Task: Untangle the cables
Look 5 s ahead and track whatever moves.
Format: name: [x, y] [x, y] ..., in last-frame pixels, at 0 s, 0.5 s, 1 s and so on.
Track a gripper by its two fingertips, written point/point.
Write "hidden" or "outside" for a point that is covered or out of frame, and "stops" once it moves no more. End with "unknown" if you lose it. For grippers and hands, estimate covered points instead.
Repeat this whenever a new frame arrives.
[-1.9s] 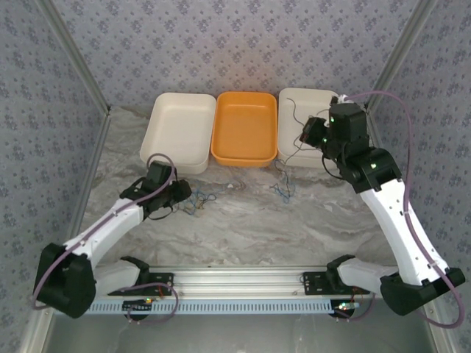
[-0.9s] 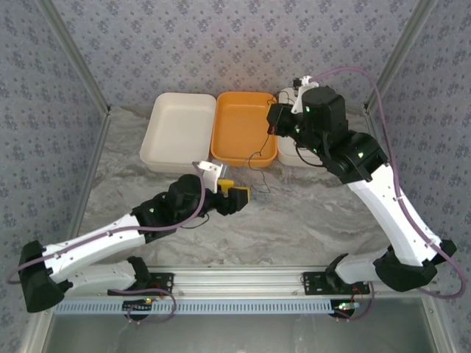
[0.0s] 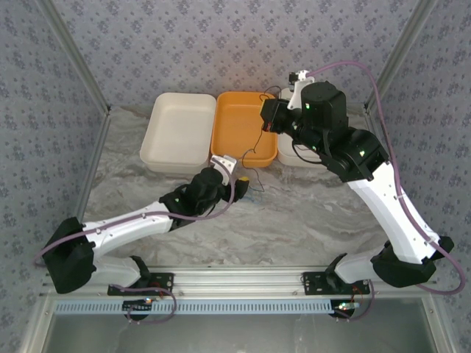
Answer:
black cable: [260, 138] [269, 137] [278, 137] [284, 135] [285, 126] [286, 130] [280, 129] [291, 123] [294, 119] [281, 118] [279, 124]
short blue cable: [252, 198] [259, 195] [265, 193] [268, 190] [262, 185] [278, 194] [274, 188] [283, 191] [283, 189] [263, 184] [268, 194]
robot's left gripper: [227, 170]/[245, 178] [233, 159]/[234, 159] [203, 176]/[207, 176] [218, 183]/[230, 181] [238, 207]/[248, 211] [262, 202]/[279, 214] [266, 188]/[272, 190] [239, 202]/[239, 203] [250, 201]/[264, 209] [247, 176]/[267, 196] [246, 177]/[262, 200]
robot's right gripper: [264, 105]/[265, 105] [274, 103]/[275, 104] [296, 102]/[296, 102] [292, 102]/[292, 102] [298, 83]/[298, 83] [294, 85]/[294, 86] [289, 89]/[290, 89] [318, 63]/[318, 63] [308, 67]/[308, 68] [298, 68]/[298, 69] [289, 72]/[290, 73]

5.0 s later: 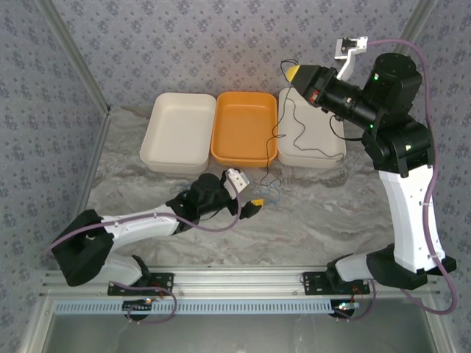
black cable: [279, 124] [277, 123] [283, 117] [288, 112] [293, 107] [286, 121] [279, 129] [287, 118] [298, 106] [303, 116] [291, 139]
short blue cable: [268, 194] [262, 191] [259, 197] [257, 203] [254, 210] stops
robot's left gripper: [246, 177]/[262, 200] [259, 176]/[272, 197] [262, 182]/[262, 182] [257, 189]/[257, 189] [236, 181]/[252, 184] [247, 186]/[263, 194] [250, 175]/[274, 190] [254, 171]/[255, 172] [258, 189]/[259, 189] [270, 203]/[271, 203] [234, 184]/[234, 184]
robot's right gripper: [289, 72]/[290, 73] [289, 72]/[289, 73] [309, 59]/[309, 60] [326, 40]/[326, 40] [316, 57]/[316, 58] [304, 77]/[304, 77] [294, 83]/[294, 83] [298, 82]/[298, 82] [316, 59]/[317, 59] [325, 59]/[326, 59] [320, 118]/[321, 118]

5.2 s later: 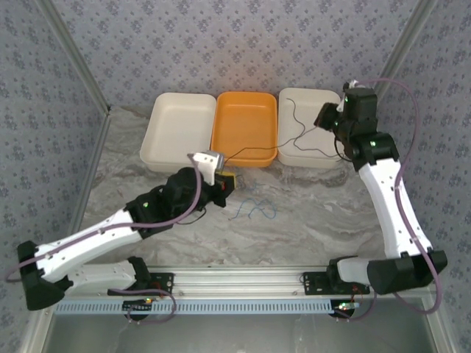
black cable: [286, 143] [306, 117] [307, 122] [307, 128] [307, 131] stops
robot's left gripper: [234, 177]/[234, 177] [287, 142]/[288, 142] [300, 141]/[300, 141] [295, 148]/[304, 149] [284, 130]/[295, 130] [222, 174]/[229, 171] [231, 211]/[242, 214] [232, 204]/[242, 210] [239, 208]/[239, 208] [238, 209]/[238, 209] [237, 202]/[237, 203]
robot's right gripper: [325, 110]/[326, 110] [336, 76]/[336, 76] [320, 92]/[321, 92] [312, 95]/[320, 100] [317, 90]/[326, 96] [283, 151]/[291, 154] [269, 210]/[277, 212] [276, 214]/[285, 218] [270, 215]/[277, 224] [259, 207]/[262, 219] [254, 208]/[256, 220]

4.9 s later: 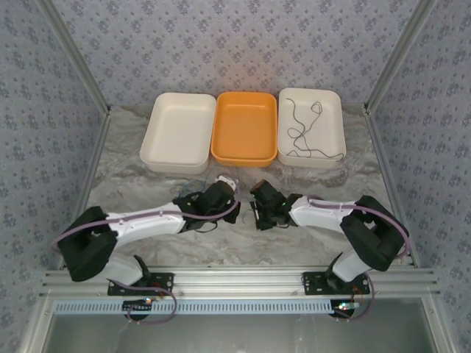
short blue cable: [248, 210] [243, 200] [228, 188] [206, 176] [208, 176] [226, 152] [238, 129] [244, 121] [248, 125] [249, 137] [250, 136]
robot's left gripper: [237, 206]/[238, 207] [233, 202]/[233, 202] [205, 162]/[205, 162] [179, 156]/[179, 156] [176, 161]/[176, 161] [192, 149]/[192, 149] [203, 99]/[223, 102] [192, 118]/[213, 117] [194, 170]/[212, 166] [193, 175]/[210, 170] [188, 184]/[204, 178]
robot's right gripper: [254, 209]/[256, 220] [250, 211]/[250, 211] [235, 195]/[235, 195] [244, 201]/[244, 201] [252, 196]/[252, 195] [260, 161]/[261, 160] [258, 128]/[258, 128] [253, 113]/[253, 113] [256, 123]/[256, 123] [255, 126]/[258, 129] [253, 108]/[261, 113]

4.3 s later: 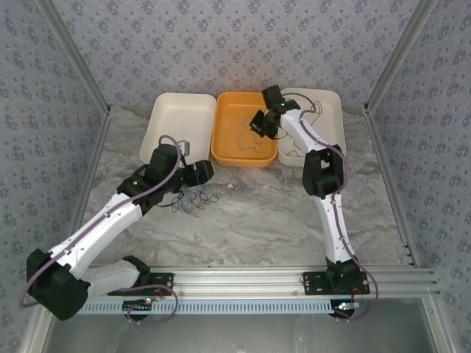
long blue cable: [193, 196] [193, 196] [193, 196] [193, 196] [198, 192] [204, 188] [219, 183] [228, 183] [232, 185] [240, 186] [248, 188]
robot's left gripper: [193, 173]/[210, 168] [191, 178]/[207, 174] [183, 195]/[197, 189] [176, 207]/[190, 199] [180, 206]/[197, 197] [184, 204]/[197, 196] [173, 198]/[174, 198] [178, 194]/[180, 194] [173, 198]/[183, 194] [174, 202]/[189, 192] [190, 197]/[205, 186]
robot's right gripper: [255, 132]/[255, 132] [254, 108]/[261, 114] [248, 125]/[257, 128] [256, 184]/[266, 186] [249, 184]/[257, 187] [252, 182]/[252, 183] [298, 156]/[298, 156] [319, 146]/[320, 147] [323, 138]/[323, 138] [328, 146]/[328, 146] [339, 160]/[340, 160]

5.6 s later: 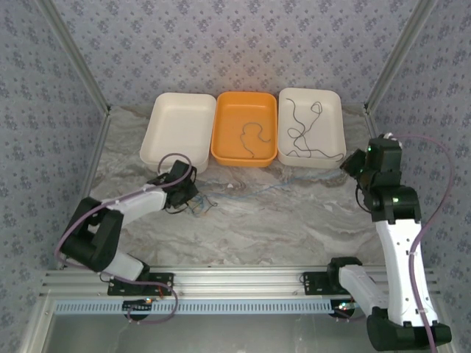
long blue cable: [255, 190] [270, 182] [285, 174] [288, 177] [283, 187] [278, 197] [280, 199] [283, 198] [289, 198] [287, 178] [284, 146]
black cable: [194, 203] [186, 202] [179, 202] [178, 201] [180, 201] [182, 201] [179, 195] stops
yellow cable: [189, 205] [180, 209] [171, 212] [170, 212] [174, 209] [179, 206] [179, 197] [179, 197] [179, 197] hidden hidden
robot's left gripper: [187, 192]/[188, 192] [163, 197]/[163, 196] [161, 200]/[161, 199] [175, 196]/[188, 187] [160, 174]/[181, 162] [170, 189]/[187, 180] [212, 205]/[230, 205] [241, 210]/[258, 205] [254, 205]/[255, 204] [233, 208]/[233, 208] [224, 214]/[224, 214]
robot's right gripper: [356, 158]/[357, 158] [380, 136]/[381, 136] [413, 118]/[414, 118] [388, 91]/[389, 91] [344, 78]/[345, 78] [316, 151]/[317, 152] [326, 152]/[326, 152] [329, 154]/[329, 154] [332, 155]/[333, 155] [350, 104]/[351, 104] [356, 54]/[356, 55]

